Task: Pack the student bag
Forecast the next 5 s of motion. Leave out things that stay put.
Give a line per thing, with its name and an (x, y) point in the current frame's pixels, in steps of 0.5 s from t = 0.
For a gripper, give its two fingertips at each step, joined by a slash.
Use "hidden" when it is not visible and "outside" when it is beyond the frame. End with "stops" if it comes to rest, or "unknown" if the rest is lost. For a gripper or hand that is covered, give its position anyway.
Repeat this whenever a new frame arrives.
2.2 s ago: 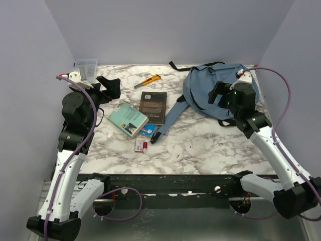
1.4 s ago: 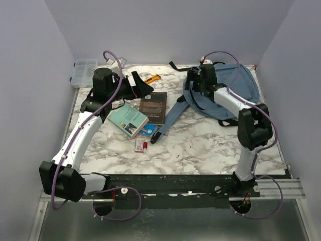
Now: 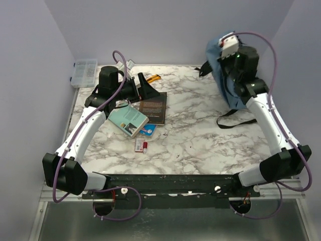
blue backpack: (228, 73) (209, 110) (206, 115) (209, 117) (212, 120) stops
robot's left gripper: (149, 97)/(160, 94) (152, 99)/(162, 94) (165, 112)/(175, 107) (171, 123)/(178, 121) (181, 129)/(181, 129) (183, 129)/(183, 129) stops
robot's right gripper: (221, 61)/(221, 61) (182, 135)/(183, 133) (178, 133)/(188, 132) (187, 146)/(191, 146) (186, 115)/(200, 121) (187, 102)/(192, 107) (188, 104)/(192, 109) (190, 108)/(195, 115) (191, 106)/(193, 113) (192, 111)/(192, 111) (194, 110)/(194, 110)

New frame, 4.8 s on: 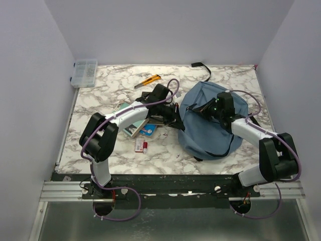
blue backpack: (212, 120) (212, 121) (212, 122) (212, 123) (212, 124) (214, 125) (216, 132) stops
robot's left gripper: (185, 129)/(185, 129) (185, 129)/(185, 129) (182, 129)/(188, 128) (172, 112)/(182, 107) (183, 108)/(189, 105) (189, 113)/(191, 112) (190, 108)/(190, 108) (177, 121)/(187, 117) (191, 130)/(194, 128) (196, 100)/(196, 100) (182, 126)/(192, 123)
robot's right gripper: (194, 111)/(194, 111) (190, 107)/(190, 107) (190, 109)/(190, 109) (191, 112)/(191, 112) (190, 114)/(190, 114) (186, 119)/(186, 119) (190, 135)/(190, 135) (189, 135)/(189, 135) (188, 135)/(188, 135) (186, 137)/(186, 137) (184, 133)/(184, 133)

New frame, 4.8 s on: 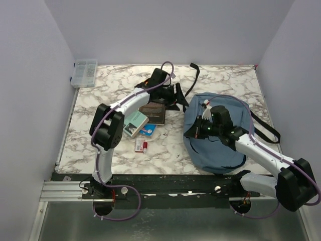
blue backpack: (219, 132) (219, 132) (220, 130) (215, 114) (214, 114) (213, 114) (211, 113) (208, 111) stops
robot's left gripper: (180, 109)/(188, 105) (186, 130)/(195, 129) (192, 122)/(192, 122) (187, 103)/(187, 103) (171, 109)/(180, 106) (179, 128)/(187, 125) (182, 120)/(182, 120) (176, 114)/(176, 114) (171, 126)/(180, 121) (182, 133)/(184, 132) (181, 136)/(181, 136)
robot's right gripper: (184, 135)/(184, 135) (185, 135)/(185, 135) (186, 135)/(186, 135) (185, 140)/(185, 140) (188, 135)/(188, 135) (191, 134)/(191, 134) (211, 130)/(211, 130) (216, 126)/(216, 126) (191, 137)/(194, 138) (186, 143)/(187, 144) (187, 129)/(194, 135)

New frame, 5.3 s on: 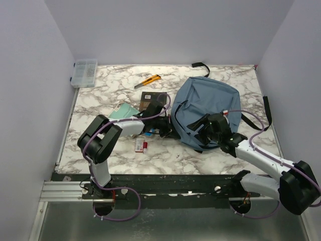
robot's left gripper: (180, 137)/(180, 137) (177, 137)/(187, 130) (184, 133)/(184, 133) (185, 134)/(185, 134) (187, 133)/(187, 133) (187, 132)/(187, 132) (185, 134)/(190, 130) (187, 127)/(187, 127) (182, 120)/(182, 120) (179, 129)/(188, 127) (198, 126)/(208, 136)
robot's right gripper: (188, 126)/(195, 135) (188, 139)/(189, 141) (186, 134)/(189, 138) (189, 134)/(192, 141) (188, 134)/(189, 139) (187, 133)/(188, 136) (190, 131)/(190, 131) (199, 132)/(199, 132) (223, 134)/(223, 134) (224, 129)/(224, 129) (219, 128)/(219, 128)

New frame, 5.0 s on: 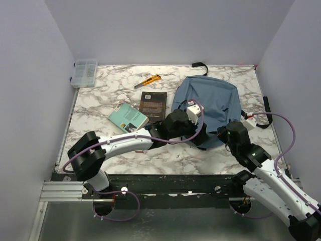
robot's left gripper: (197, 127)/(208, 137) (202, 134)/(206, 138) (200, 138)/(200, 138) (196, 142)/(196, 142) (196, 143)/(200, 147) (185, 129)/(193, 132) (177, 132)/(184, 130) (180, 135)/(180, 135) (177, 137)/(181, 135) (178, 138)/(180, 137) (179, 137)/(179, 137)
robot's right gripper: (219, 128)/(219, 128) (218, 128)/(218, 128) (226, 129)/(226, 129) (235, 124)/(235, 124) (236, 117)/(238, 119) (203, 119)/(213, 120) (187, 134)/(197, 132) (184, 146)/(185, 146) (185, 136)/(192, 135) (185, 143)/(197, 141) (181, 143)/(193, 139)

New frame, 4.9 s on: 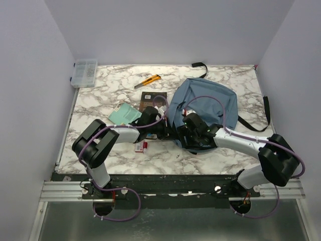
blue backpack: (203, 114) (203, 113) (204, 113) (215, 116) (214, 116) stops
teal book: (128, 119) (128, 119) (128, 119) (128, 119) (128, 119) (128, 119) (128, 119) (128, 118) (135, 110) (146, 97) (156, 88)
robot's left gripper: (179, 137)/(179, 137) (179, 136)/(179, 136) (180, 136)/(180, 136) (184, 126)/(191, 125) (144, 121)/(154, 115) (124, 133)/(128, 120) (129, 131)/(130, 122) (131, 133)/(132, 124) (132, 128)/(132, 127) (135, 113)/(136, 111) (154, 103)/(156, 102)
robot's right gripper: (181, 143)/(193, 139) (190, 137)/(193, 137) (200, 123)/(200, 123) (214, 119)/(214, 119) (212, 122)/(212, 122) (210, 122)/(210, 122) (208, 123)/(208, 123) (208, 123)/(208, 123) (201, 123)/(212, 124) (190, 123)/(208, 120) (176, 125)/(192, 118)

